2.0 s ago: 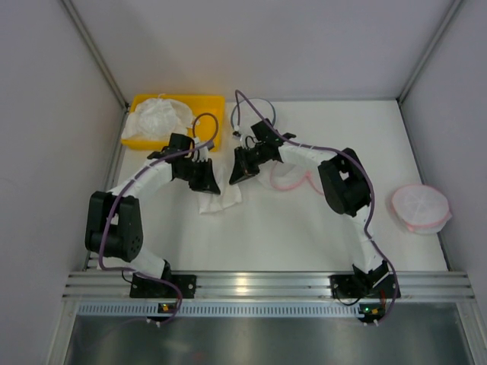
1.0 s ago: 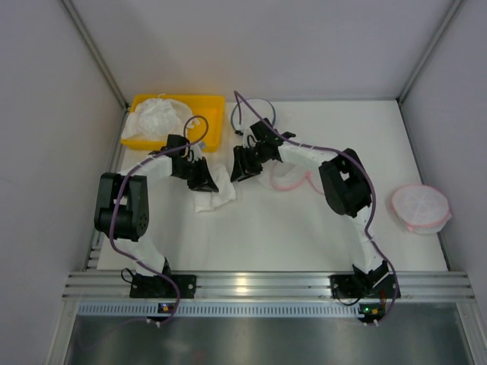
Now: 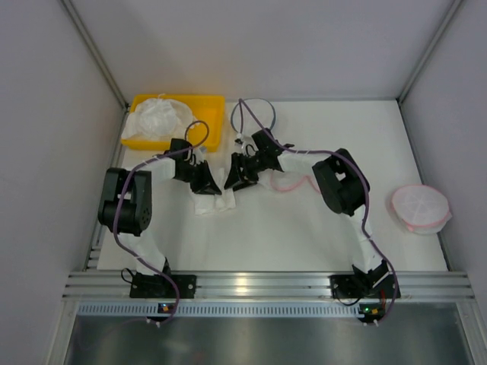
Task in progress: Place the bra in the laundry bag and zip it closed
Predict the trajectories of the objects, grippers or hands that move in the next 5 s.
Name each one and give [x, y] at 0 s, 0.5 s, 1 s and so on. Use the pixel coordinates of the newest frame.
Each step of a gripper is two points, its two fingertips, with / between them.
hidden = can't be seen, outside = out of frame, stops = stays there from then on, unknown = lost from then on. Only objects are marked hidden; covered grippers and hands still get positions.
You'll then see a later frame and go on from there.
white bra: [214, 193] [217, 194] [217, 195] [215, 197] [212, 200] [220, 174] [290, 167] [315, 186] [296, 197] [279, 212] [274, 208]
pink-trimmed mesh laundry bag: [300, 174] [300, 174] [301, 174] [303, 174] [303, 174] [303, 174] [307, 174] [307, 174] [303, 175] [302, 181] [299, 189]
robot's left gripper: [221, 193]/[221, 193] [226, 193]/[226, 193] [226, 191]/[226, 190] [226, 189]/[226, 188] [215, 178]/[222, 172] [171, 133]/[189, 131] [224, 132]/[241, 142] [279, 163]/[288, 171] [278, 167]/[278, 167] [269, 176]/[269, 176] [265, 188]/[265, 188]
robot's right gripper: [225, 188]/[232, 190] [217, 191]/[230, 193] [214, 192]/[226, 193] [217, 196]/[221, 196] [219, 202]/[220, 202] [225, 183]/[226, 182] [299, 169]/[299, 169] [324, 194]/[325, 194] [306, 202]/[307, 202] [289, 213]/[289, 213] [282, 199]/[282, 199]

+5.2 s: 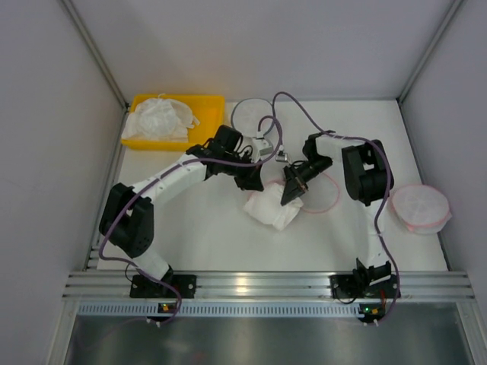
white bra: [273, 206] [272, 203] [266, 181] [254, 169] [243, 173] [235, 182] [241, 188] [241, 188] [240, 187] [240, 185] [247, 190]
pink-trimmed mesh laundry bag: [298, 192] [289, 195] [283, 180] [271, 174] [259, 176] [246, 179] [249, 177] [250, 176] [249, 175] [259, 170] [263, 175]
robot's left gripper: [263, 189]/[263, 189] [257, 201]/[257, 201] [255, 195]/[255, 195] [258, 192]/[258, 192] [251, 192]/[251, 192] [238, 198]/[238, 198] [235, 195]/[235, 195] [234, 196]/[234, 196] [231, 189]/[231, 189] [221, 170]/[224, 168] [212, 189]/[221, 186]
robot's right gripper: [281, 205]/[281, 205] [276, 197]/[276, 197] [266, 176]/[266, 176] [247, 166]/[247, 167] [239, 178]/[240, 178] [230, 182]/[241, 181] [278, 163]/[290, 164] [288, 166]/[299, 170] [286, 164]/[286, 164] [299, 154]/[299, 154] [300, 161]/[300, 161]

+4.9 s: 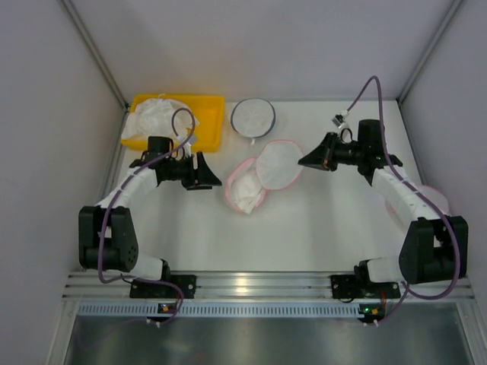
white bra: [247, 190] [247, 191] [249, 185] [253, 161] [248, 164] [253, 186] [272, 176] [266, 180] stops
pink-trimmed mesh laundry bag: [263, 175] [265, 175] [267, 170] [273, 147] [270, 149] [269, 173] [279, 161] [269, 170] [267, 172] [270, 174] [269, 176]
robot's left gripper: [212, 186]/[221, 183] [221, 196]/[229, 196] [232, 186]/[232, 186] [230, 168]/[230, 168] [230, 167]/[230, 167] [228, 189]/[228, 189] [222, 168]/[234, 170] [242, 149]/[254, 139] [264, 149]/[274, 134] [265, 149]/[274, 133] [273, 147]/[274, 145]
robot's right gripper: [299, 162]/[299, 162] [300, 162]/[300, 162] [304, 160]/[304, 160] [320, 138]/[320, 138] [314, 132]/[314, 132] [312, 147]/[312, 147] [303, 137]/[303, 137] [283, 147]/[283, 147] [278, 149]/[278, 149] [280, 150]/[280, 150] [266, 167]/[272, 157]

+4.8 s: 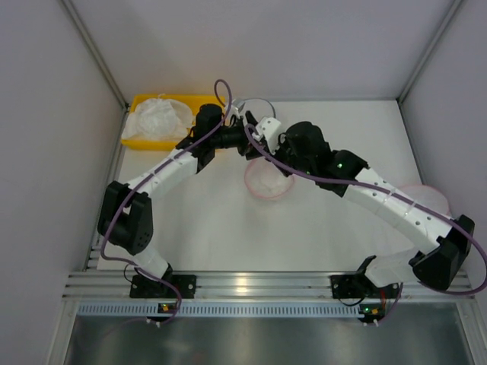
pink-trimmed mesh laundry bag: [269, 176] [269, 175] [270, 176] [272, 178] [271, 180] [272, 184] [272, 185] [272, 186] stops
robot's left gripper: [273, 150]/[279, 140] [263, 155]/[263, 155] [260, 171]/[260, 171] [265, 173]/[265, 173] [265, 170]/[265, 170] [246, 151]/[248, 146] [253, 142]/[259, 160] [290, 201]/[282, 214] [294, 203]/[290, 209] [290, 202]/[290, 202] [290, 206]/[290, 206]
robot's right gripper: [272, 158]/[272, 158] [293, 143]/[310, 132] [294, 171]/[304, 176] [289, 170]/[293, 176] [289, 178]/[290, 178] [289, 179]/[289, 179] [288, 180]/[288, 180] [286, 180]/[286, 180] [284, 182]/[284, 182] stops

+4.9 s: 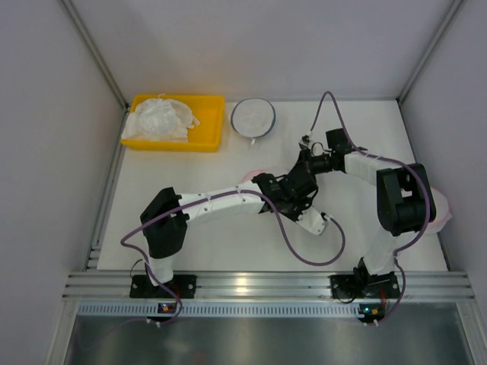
robot's left gripper: [290, 205]/[290, 205] [288, 206]/[288, 206] [286, 213]/[285, 214] [297, 199]/[290, 211] [296, 191]/[289, 200] [296, 200]/[290, 207] [291, 199]/[291, 199] [285, 209]/[285, 209] [293, 209]/[293, 209] [295, 211]/[295, 211] [296, 214]/[296, 214]
robot's right gripper: [283, 182]/[283, 182] [281, 183]/[281, 183] [282, 181]/[282, 181] [286, 181]/[286, 181] [285, 181]/[285, 181] [284, 182]/[284, 182] [284, 182]/[284, 182] [284, 178]/[284, 178] [288, 172]/[295, 177] [299, 189]/[306, 194] [285, 201]/[285, 201]

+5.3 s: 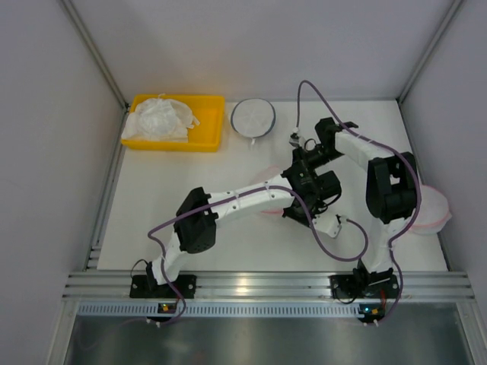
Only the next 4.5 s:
pink-trimmed mesh laundry bag: [272, 192] [272, 193] [271, 198] [271, 198] [272, 202] [274, 194] [275, 195] stops
robot's left gripper: [292, 216]/[292, 216] [294, 214]/[294, 214] [299, 217]/[299, 217] [301, 212]/[301, 212] [303, 210]/[303, 210] [301, 219]/[301, 219] [303, 214]/[303, 214] [302, 209]/[302, 209] stops
robot's right gripper: [285, 187]/[285, 187] [284, 178]/[285, 179] [295, 163]/[303, 164] [297, 188]/[303, 193] [291, 190]/[291, 190] [286, 166]/[286, 166] [297, 151]/[303, 154] [296, 192]/[299, 195] [293, 180]/[293, 180] [285, 168]/[288, 171]

